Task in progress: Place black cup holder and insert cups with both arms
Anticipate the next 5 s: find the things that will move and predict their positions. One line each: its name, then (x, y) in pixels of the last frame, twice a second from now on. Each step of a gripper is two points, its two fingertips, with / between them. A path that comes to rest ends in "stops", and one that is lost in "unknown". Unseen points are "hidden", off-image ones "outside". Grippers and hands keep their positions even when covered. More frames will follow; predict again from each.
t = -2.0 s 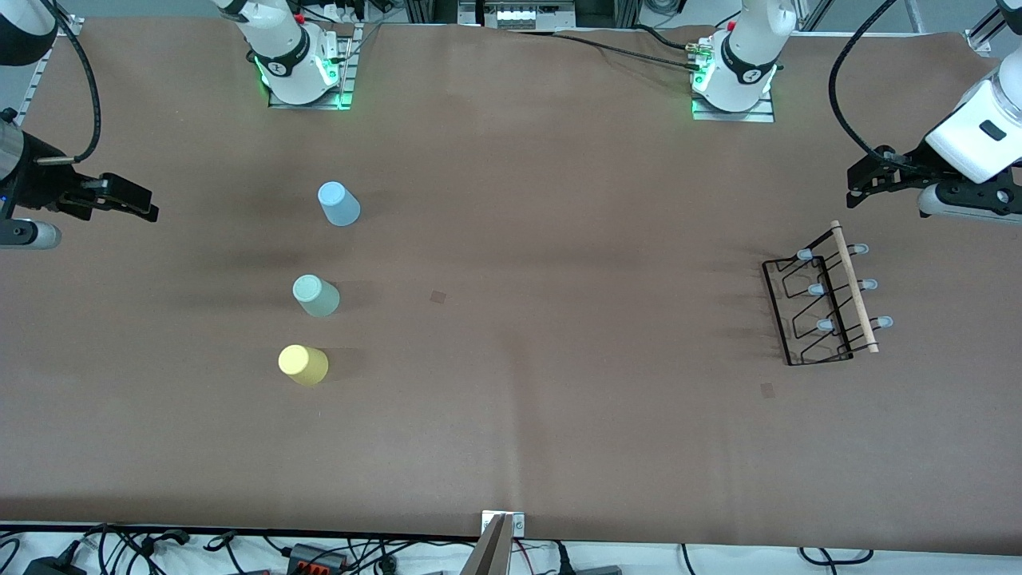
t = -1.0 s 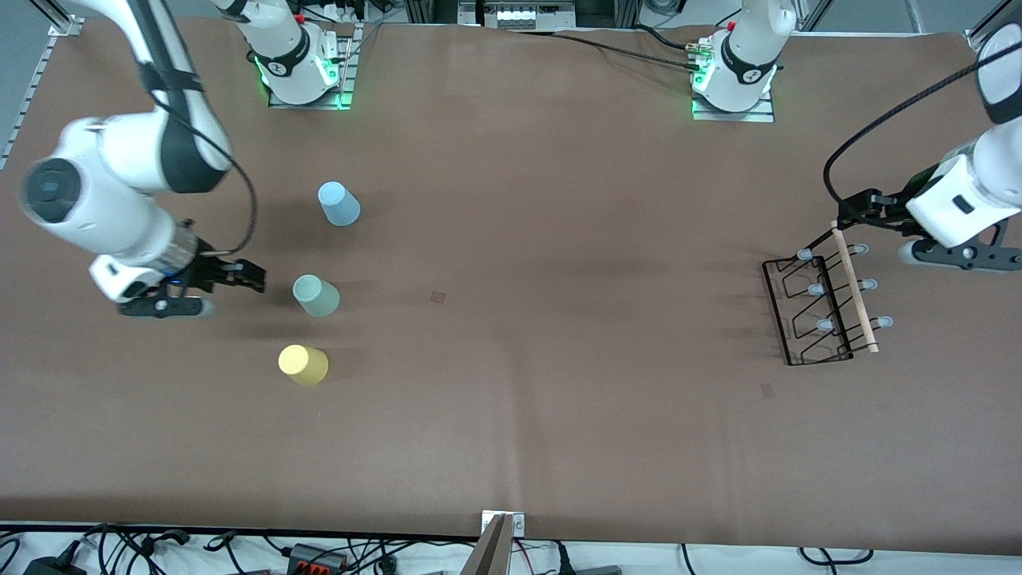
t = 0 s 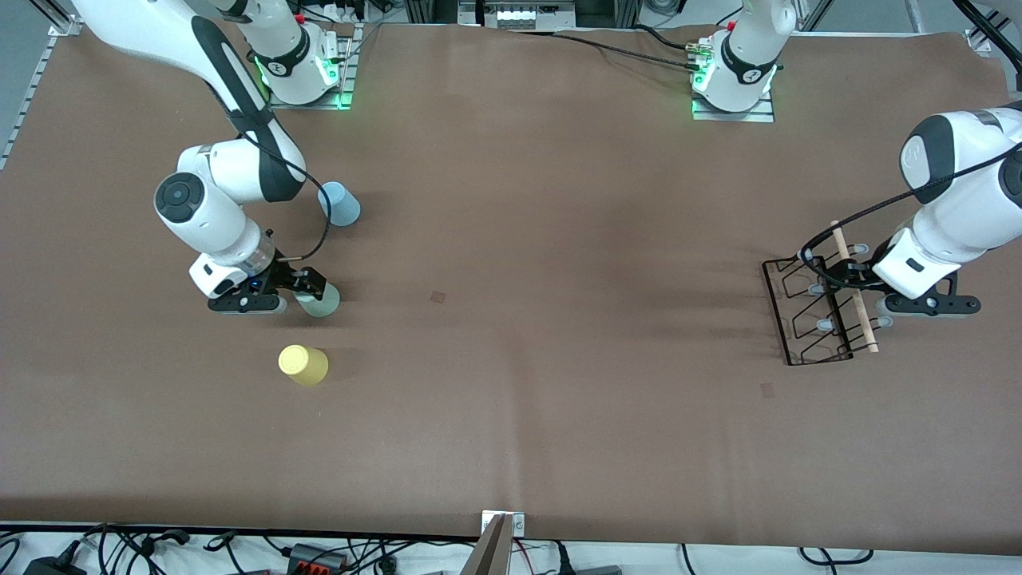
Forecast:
black wire cup holder with wooden handle: (822, 300) (822, 300) (816, 300) (818, 304) (754, 298) (650, 277) (588, 258) (559, 257) stops
pale green cup: (316, 295) (316, 295) (316, 296) (315, 297) (311, 295) (288, 268) (255, 223) (243, 198) (263, 201) (288, 203) (408, 198)
robot's left gripper: (834, 286)/(886, 286) (826, 280)/(865, 280) (841, 281)/(849, 281) (849, 288)/(858, 288) (778, 281)/(787, 282) (663, 253)/(671, 253) (582, 231)/(590, 231) (562, 236)/(569, 237) (552, 239)/(570, 240) (589, 227)/(641, 221) (695, 227)/(754, 221)
robot's right gripper: (277, 298)/(318, 297) (289, 292)/(330, 290) (290, 292)/(329, 290) (291, 293)/(325, 292) (294, 294)/(323, 293) (266, 262)/(298, 260) (226, 211)/(262, 207) (213, 190)/(249, 187) (215, 191)/(251, 189) (260, 193)/(294, 194) (388, 181)/(421, 191)

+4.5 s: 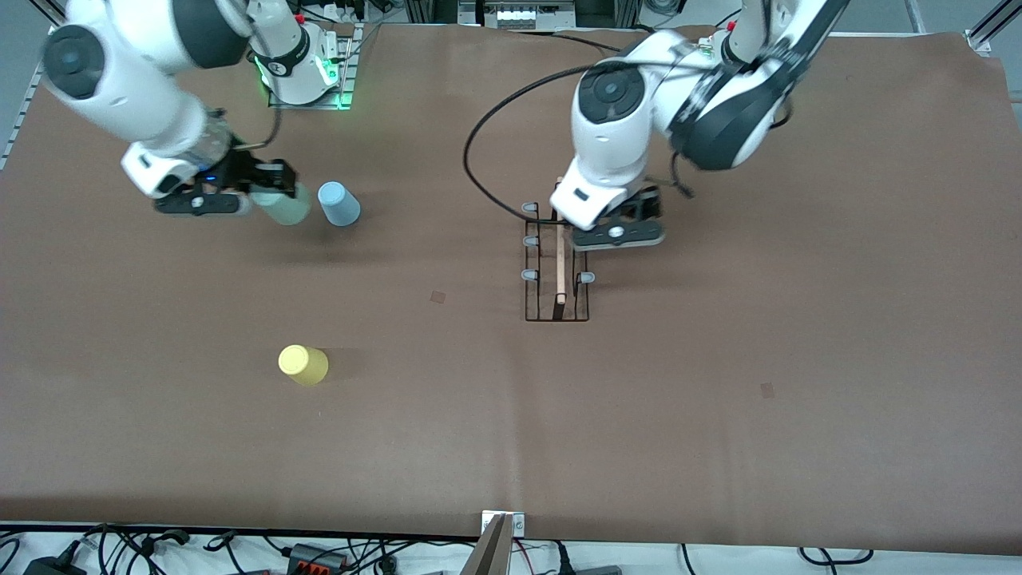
pale green cup: (283, 203) (403, 199) (499, 198) (517, 200) (528, 210) (527, 217) stops
yellow cup: (303, 364) (303, 364) (303, 364) (303, 364) (303, 364) (303, 364) (303, 364) (303, 364) (305, 363) (306, 362) (379, 322)
robot's left gripper: (585, 228)/(636, 223) (689, 226)/(748, 219) (812, 245)/(878, 255) (885, 247)/(953, 260) (874, 246)/(935, 255) (870, 201)/(937, 209) (869, 209)/(936, 218) stops
robot's right gripper: (256, 194)/(290, 194) (382, 181)/(416, 191) (494, 178)/(523, 193) (509, 176)/(538, 190) (515, 188)/(544, 201) (449, 210)/(495, 224) (284, 280)/(336, 284) (251, 349)/(298, 349) (268, 366)/(313, 365) (282, 365)/(312, 365) (341, 311)/(376, 314)

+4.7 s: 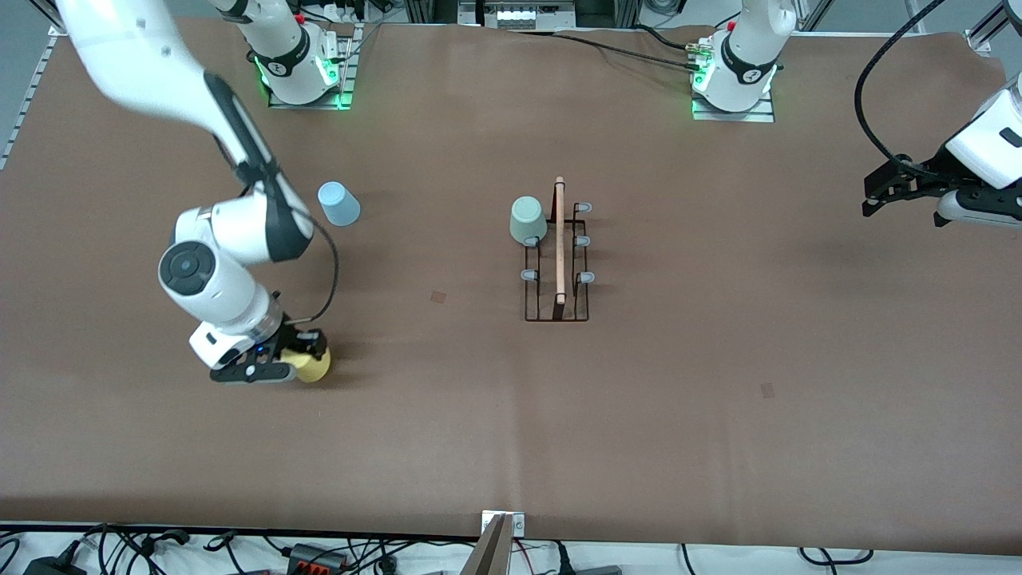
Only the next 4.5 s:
yellow cup: (307, 361) (423, 298) (497, 270) (532, 270) (534, 286) stops
robot's right gripper: (285, 358)/(317, 357) (398, 279)/(434, 286) (499, 253)/(531, 263) (515, 257)/(547, 266) (488, 264)/(534, 281) (278, 259)/(331, 278) (63, 230)/(121, 248) (43, 184)/(105, 196) (69, 210)/(133, 214) (71, 207)/(136, 209)

